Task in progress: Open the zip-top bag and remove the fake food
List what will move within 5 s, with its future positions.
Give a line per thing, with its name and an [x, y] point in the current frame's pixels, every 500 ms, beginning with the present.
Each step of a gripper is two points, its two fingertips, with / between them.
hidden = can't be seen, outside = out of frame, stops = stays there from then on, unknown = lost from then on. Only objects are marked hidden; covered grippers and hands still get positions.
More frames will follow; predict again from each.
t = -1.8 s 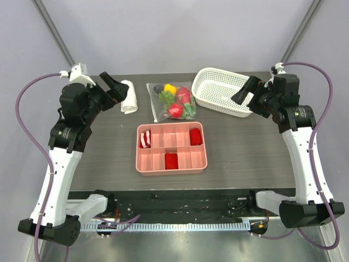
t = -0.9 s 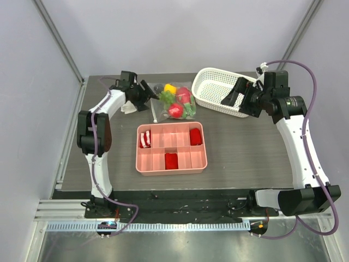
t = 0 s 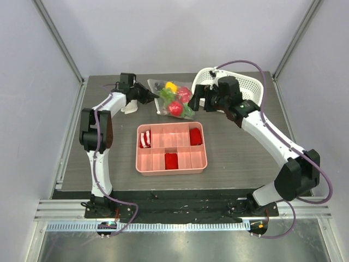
clear polka-dot zip-top bag of fake food: [172, 99] [165, 97] [165, 99] [167, 102] [167, 104] [166, 105] [166, 105] [167, 105] [168, 106] [167, 106] [169, 110]
dark purple fake plum: [160, 86] hidden hidden hidden hidden hidden hidden hidden hidden [148, 104] [153, 113]
robot's left gripper: [158, 97]/[158, 97] [162, 85]/[162, 85] [165, 88]/[165, 88] [159, 93]/[164, 82] [177, 96]/[181, 88] [181, 99]/[182, 95] [179, 98]/[181, 92] [184, 98]/[184, 96] [181, 101]/[181, 101] [155, 103]/[155, 103] [144, 94]/[145, 92]
robot's right gripper: [190, 104]/[207, 103] [174, 107]/[186, 99] [171, 104]/[178, 99] [176, 100]/[176, 100] [179, 101]/[179, 101] [180, 101]/[180, 101] [181, 101]/[181, 101] [181, 101]/[181, 101] [183, 103]/[183, 103] [182, 102]/[182, 102] [194, 100]/[194, 100]

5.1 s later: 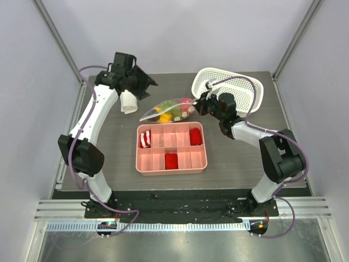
robot's left gripper: [151, 94]/[157, 85] [178, 106]/[189, 110] [173, 100]/[181, 108] [180, 102]/[180, 102] [180, 105]/[180, 105] [181, 105]/[181, 105] [181, 106]/[181, 106] [181, 106]/[181, 106] [178, 102]/[185, 104] [182, 93]/[186, 94] [185, 94]/[188, 95]
robot's right gripper: [192, 102]/[192, 102] [190, 100]/[190, 100] [190, 102]/[190, 102] [187, 105]/[193, 103] [191, 103]/[196, 96] [183, 102]/[185, 97] [185, 104]/[189, 96] [185, 101]/[187, 93] [181, 100]/[181, 100] [182, 102]/[182, 102] [182, 103]/[182, 103]

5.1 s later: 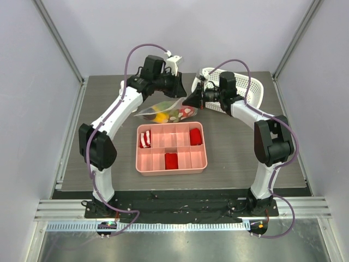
dark purple fake plum: [149, 115] [149, 114] [149, 114] [149, 114] [149, 114] [149, 114] [149, 114] [149, 114] [150, 115] [150, 114] [157, 116]
robot's left gripper: [186, 94]/[187, 95] [186, 94]/[187, 94] [182, 94]/[186, 95] [185, 96]/[185, 96] [181, 96]/[187, 97] [180, 91]/[185, 91] [184, 94]/[189, 95] [186, 94]/[186, 94] [187, 95]/[187, 95] [184, 95]/[184, 95] [179, 102]/[179, 102]
robot's right gripper: [182, 103]/[182, 103] [182, 101]/[182, 101] [183, 104]/[183, 104] [183, 104]/[183, 104] [184, 104]/[184, 104] [184, 104]/[184, 104] [184, 104]/[184, 104] [183, 104]/[184, 102] [183, 100]/[183, 100] [182, 99]/[182, 99] [189, 93]/[189, 93]

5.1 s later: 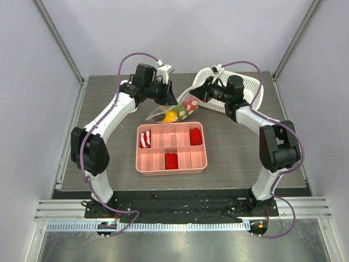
robot's left gripper: [177, 103]/[177, 103] [156, 115]/[156, 115] [144, 116]/[157, 119] [164, 95]/[169, 94] [167, 97]/[170, 97] [162, 92]/[162, 92] [161, 90]/[161, 90] [164, 89]/[164, 89] [164, 88]/[164, 88] [165, 85]/[165, 85] [166, 84]/[166, 84]
robot's right gripper: [191, 91]/[191, 91] [192, 87]/[192, 87] [187, 83]/[187, 83] [186, 84]/[186, 84] [186, 84]/[186, 84] [177, 78]/[187, 77] [189, 80]/[204, 85] [164, 100]/[168, 100] [159, 109]/[167, 108] [158, 112]/[168, 110] [168, 103]/[176, 105]

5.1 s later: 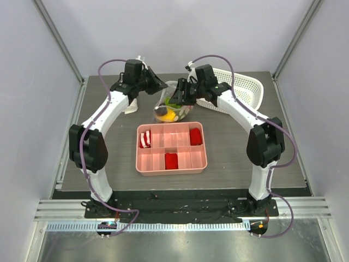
dark purple fake plum: [161, 111] [158, 110] [157, 109] [162, 106] [173, 97] [200, 82] [226, 85] [237, 103] [242, 109] [242, 109] hidden
robot's left gripper: [166, 85]/[166, 85] [167, 85]/[167, 85] [168, 86]/[168, 86] [168, 87]/[168, 87] [167, 87]/[167, 87] [161, 87]/[161, 87] [160, 85]/[160, 85] [162, 88]/[162, 88] [158, 82]/[170, 77] [168, 92]/[176, 90] [161, 86]/[175, 83]
robot's right gripper: [169, 103]/[176, 104] [159, 109]/[168, 110] [155, 108]/[164, 108] [159, 108]/[163, 108] [178, 97]/[181, 97] [205, 78]/[209, 79] [229, 83]/[232, 84] [228, 88]/[243, 94] [193, 83]/[208, 87] [190, 81]/[204, 87] [179, 85]/[192, 90]

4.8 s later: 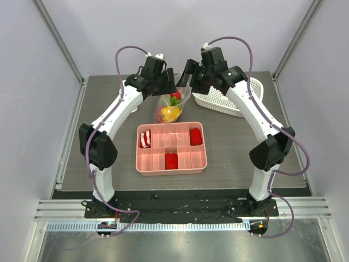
clear polka-dot zip-top bag of fake food: [174, 99] [174, 99] [172, 100] [171, 102] [171, 104] [169, 106] [168, 106] [167, 106] [165, 105] [166, 103] [167, 100]
robot's left gripper: [164, 92]/[176, 90] [161, 86]/[175, 83] [165, 92]/[165, 92] [166, 91]/[166, 91] [166, 94]/[166, 94] [167, 98]/[167, 98] [166, 96]/[166, 96] [161, 98]/[161, 98] [160, 98]/[160, 98] [159, 97]/[159, 97] [164, 93]/[164, 93]
robot's right gripper: [179, 85]/[193, 90] [181, 84]/[191, 89] [177, 88]/[183, 91] [168, 100]/[178, 103] [167, 111]/[182, 111] [165, 113]/[179, 114] [162, 110]/[177, 114] [159, 113]/[175, 115] [158, 113]/[166, 114] [169, 105]/[170, 105] [164, 98]/[173, 100]

